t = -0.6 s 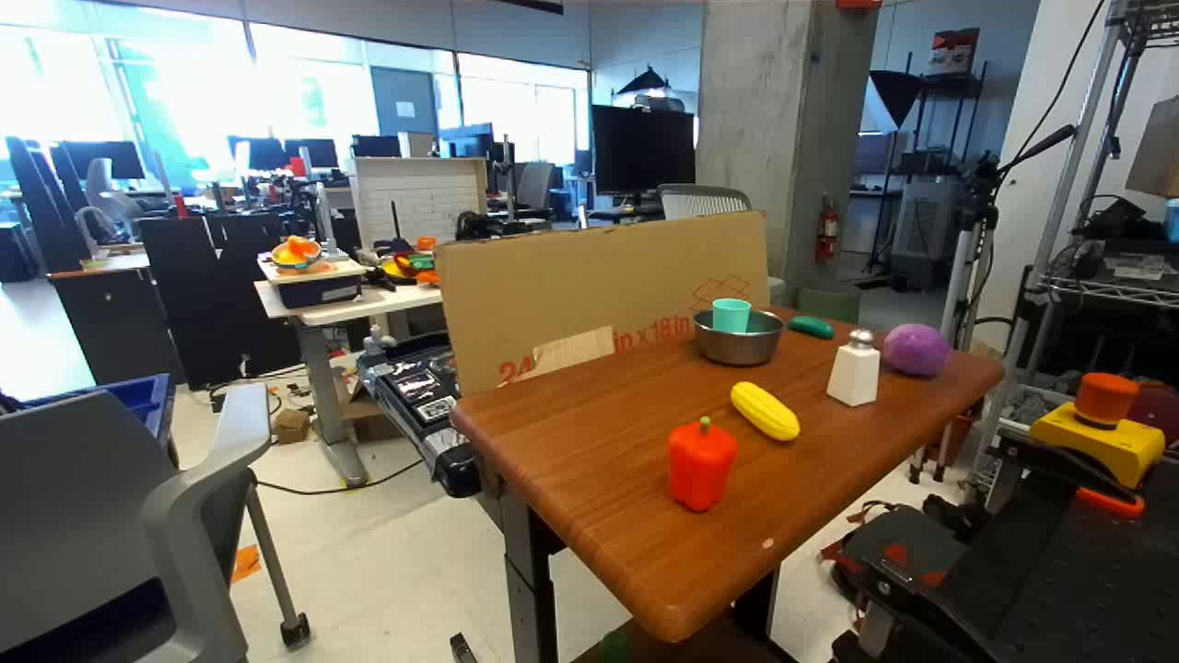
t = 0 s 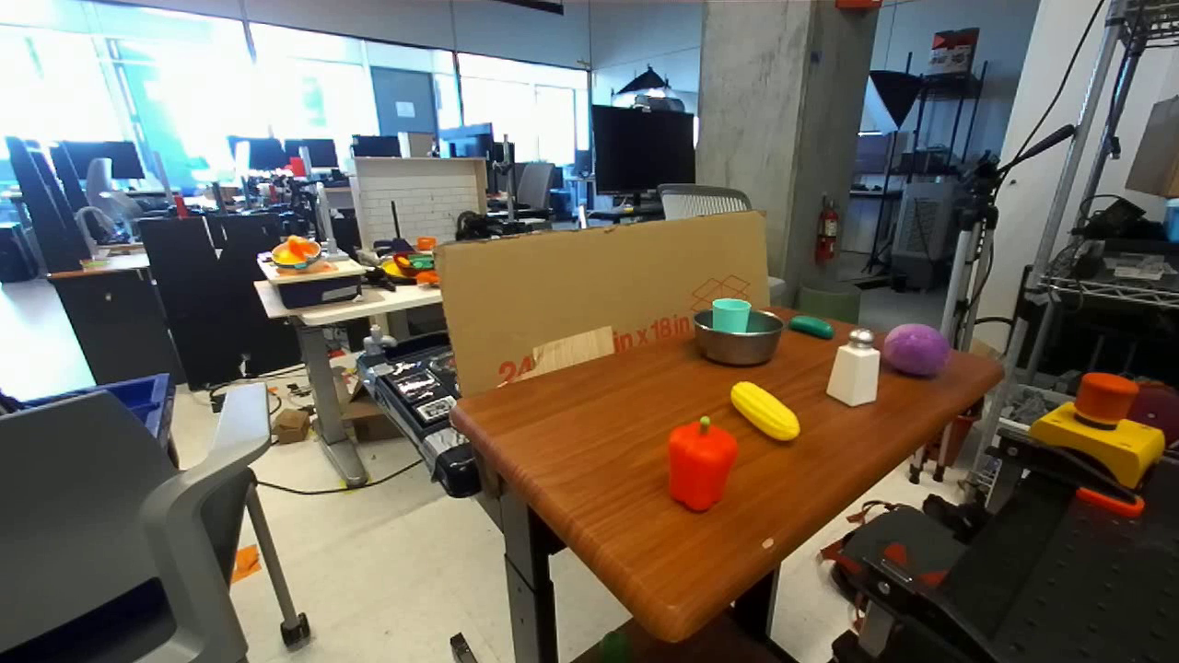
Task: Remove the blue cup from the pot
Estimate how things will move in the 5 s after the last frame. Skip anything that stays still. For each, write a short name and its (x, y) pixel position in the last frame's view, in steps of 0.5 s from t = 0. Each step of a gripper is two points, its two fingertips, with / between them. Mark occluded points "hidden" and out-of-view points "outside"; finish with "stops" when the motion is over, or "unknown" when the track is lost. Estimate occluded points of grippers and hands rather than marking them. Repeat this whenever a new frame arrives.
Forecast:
gripper: outside outside outside (988, 66)/(923, 65) (879, 163)/(817, 178) (836, 203)/(779, 219) (814, 230)/(759, 246) (793, 257)/(740, 274) (780, 279)/(728, 299) (766, 300)/(729, 316) (760, 316)/(752, 320)

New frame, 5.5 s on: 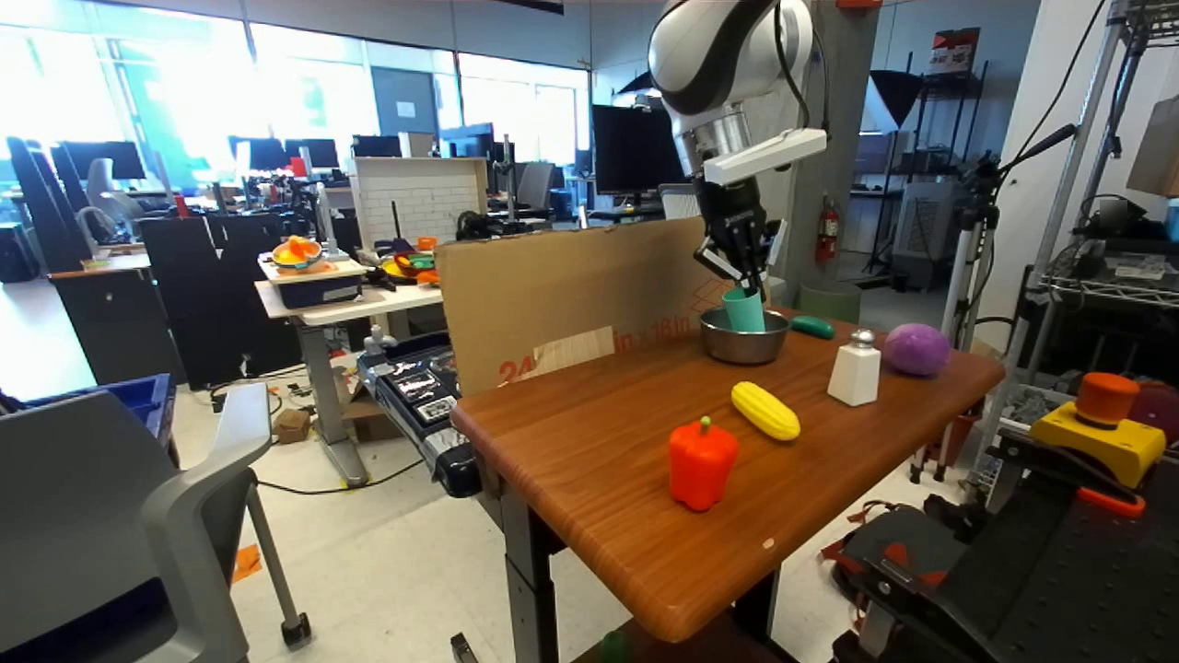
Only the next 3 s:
light blue plastic cup: (744, 315) (711, 273) (658, 271) (631, 330) (631, 368) stops
gripper: (758, 300)/(756, 301) (736, 243)/(733, 244) (671, 254)/(668, 255) (653, 324)/(650, 324) (648, 353)/(645, 354) (662, 345)/(623, 352) (727, 289)/(648, 300)

